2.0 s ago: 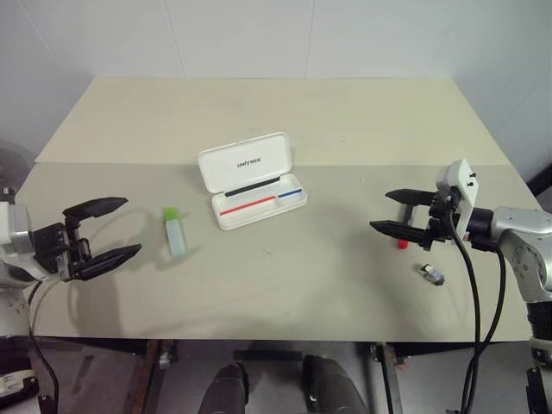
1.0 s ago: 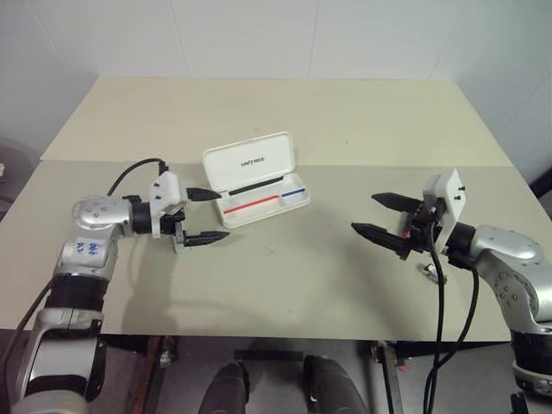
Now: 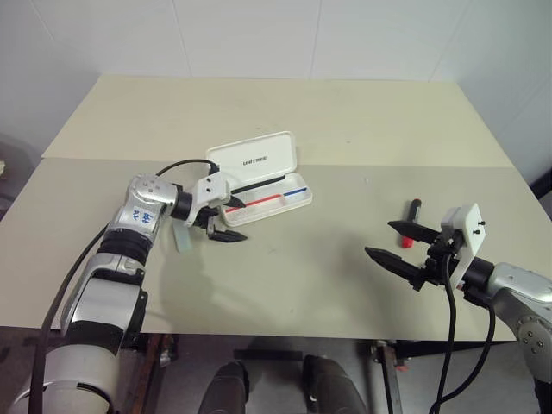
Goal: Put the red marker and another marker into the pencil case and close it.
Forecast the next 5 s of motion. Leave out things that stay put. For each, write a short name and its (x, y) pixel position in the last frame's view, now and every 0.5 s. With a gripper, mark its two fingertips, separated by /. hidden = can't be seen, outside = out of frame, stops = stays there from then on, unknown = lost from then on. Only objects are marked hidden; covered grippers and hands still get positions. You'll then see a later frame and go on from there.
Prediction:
white pencil case: (259, 179) (259, 179) (266, 178) (267, 171) (297, 219) (297, 216) (295, 218) (297, 219) (295, 219) (293, 219) (288, 219)
black marker with red cap: (411, 223) (411, 223) (413, 224) (414, 224) (412, 223) (412, 223) (410, 223) (411, 223) (408, 222) (405, 221) (396, 218)
small eraser in printed sleeve: hidden (437, 275) (439, 276) (438, 276) (436, 274) (436, 274) (435, 273) (436, 273) (432, 271) (430, 270) (427, 267)
left gripper: (246, 206)/(248, 238) (247, 213)/(249, 229) (246, 215)/(248, 222) (242, 211)/(244, 217) (265, 260)/(266, 266) (270, 240)/(266, 282) (279, 239)/(277, 285) (262, 198)/(271, 246) (240, 185)/(248, 237) (223, 183)/(227, 239) (222, 190)/(224, 247)
right gripper: (387, 223)/(365, 248) (387, 217)/(364, 243) (389, 211)/(365, 237) (391, 209)/(368, 237) (404, 214)/(381, 241) (403, 214)/(380, 241) (408, 210)/(382, 236) (413, 201)/(383, 221) (414, 204)/(383, 221) (415, 210)/(384, 223) (402, 220)/(379, 221)

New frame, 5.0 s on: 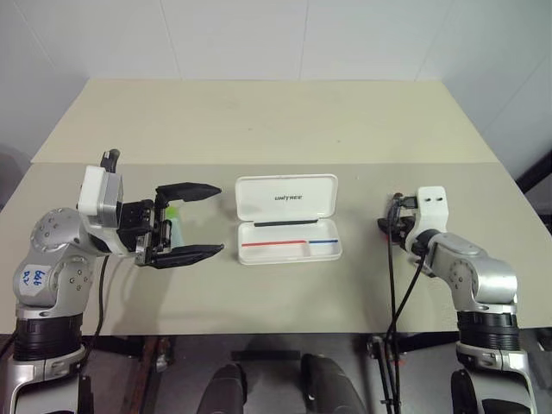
black marker with red cap: (396, 218) (386, 189) (298, 148) (276, 235) (274, 223) (276, 225) (279, 233) stops
highlighter with green cap: (172, 230) (171, 230) (172, 231) (168, 232) (169, 231) (169, 231) (169, 230) (171, 230) (174, 229) (178, 228) (184, 227)
left gripper: (222, 190)/(224, 247) (214, 187)/(219, 245) (192, 191)/(201, 247) (175, 203)/(185, 256) (172, 202)/(185, 255) (172, 198)/(187, 253) (174, 194)/(192, 249) (133, 167)/(182, 202) (126, 217)/(172, 214) (152, 226)/(185, 224) (174, 235)/(190, 234)
right gripper: (402, 220)/(379, 221) (395, 195)/(383, 198) (309, 151)/(304, 162) (284, 227)/(284, 239) (279, 215)/(280, 227) (281, 211)/(283, 235) (285, 208)/(290, 253) (317, 181)/(315, 229) (319, 182)/(315, 228) stops

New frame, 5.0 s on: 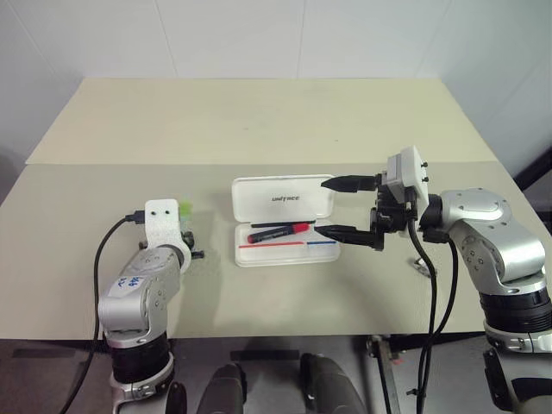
highlighter with green cap: (184, 227) (155, 223) (208, 165) (267, 232) (269, 237) (272, 242) (273, 245) (275, 250) stops
left gripper: (174, 235)/(190, 234) (144, 232)/(160, 230) (192, 168)/(208, 185) (255, 227)/(260, 247) (259, 230)/(263, 249) (261, 233)/(265, 251) (261, 235)/(265, 253) (267, 234)/(269, 257) (272, 224)/(272, 265) (291, 218)/(289, 265) (313, 210)/(310, 267)
right gripper: (321, 185)/(314, 228) (324, 183)/(317, 226) (330, 184)/(321, 225) (352, 200)/(342, 243) (359, 207)/(350, 251) (361, 209)/(351, 253) (362, 210)/(351, 253) (361, 209)/(349, 252) (358, 210)/(347, 254) (384, 216)/(366, 252) (417, 226)/(389, 252)

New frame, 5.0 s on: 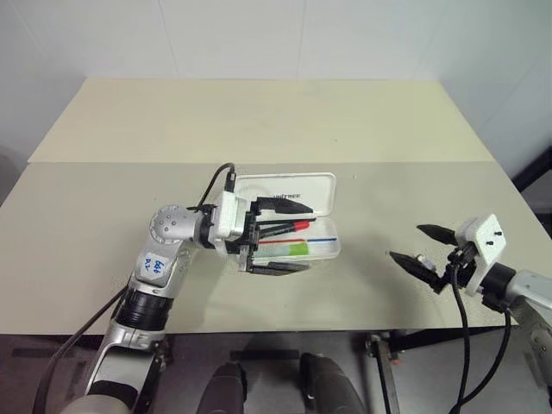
small eraser in printed sleeve: (425, 264) (423, 262) (426, 265) (425, 266) (425, 268) (402, 259) (353, 246) (322, 244) (321, 249) stops
left gripper: (313, 210)/(310, 267) (299, 218)/(293, 277) (294, 223)/(285, 280) (273, 222)/(266, 279) (252, 221)/(246, 278) (228, 220)/(220, 277) (209, 222)/(206, 279) (200, 225)/(200, 281) (202, 219)/(203, 277) (201, 197)/(209, 250) (186, 154)/(205, 188)
right gripper: (417, 226)/(389, 252) (430, 244)/(400, 263) (430, 243)/(401, 258) (426, 251)/(405, 263) (422, 258)/(408, 267) (395, 252)/(387, 260) (344, 240)/(340, 250) (312, 235)/(311, 249) (313, 229)/(314, 256) (320, 214)/(318, 256) (350, 200)/(340, 244)

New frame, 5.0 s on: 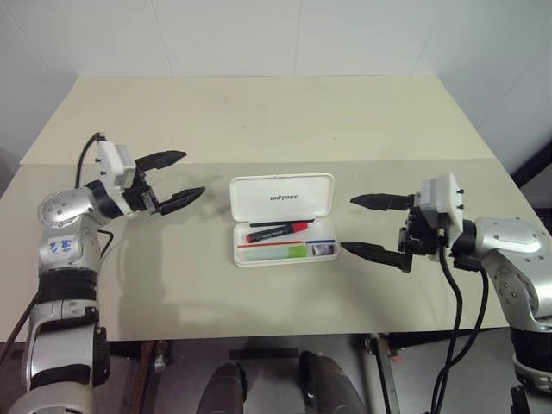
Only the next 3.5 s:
white pencil case: (284, 219) (285, 218) (284, 218) (287, 219) (287, 237) stops
left gripper: (186, 154)/(205, 188) (210, 174)/(212, 178) (229, 174)/(229, 177) (249, 180)/(250, 184) (268, 205)/(269, 208) (268, 228)/(267, 230) (271, 229)/(270, 232) (272, 201)/(272, 204)
right gripper: (350, 200)/(340, 244) (370, 198)/(355, 240) (385, 202)/(368, 241) (411, 202)/(392, 241) (432, 197)/(417, 236) (421, 201)/(405, 241) (421, 201)/(404, 239) (414, 196)/(397, 232)

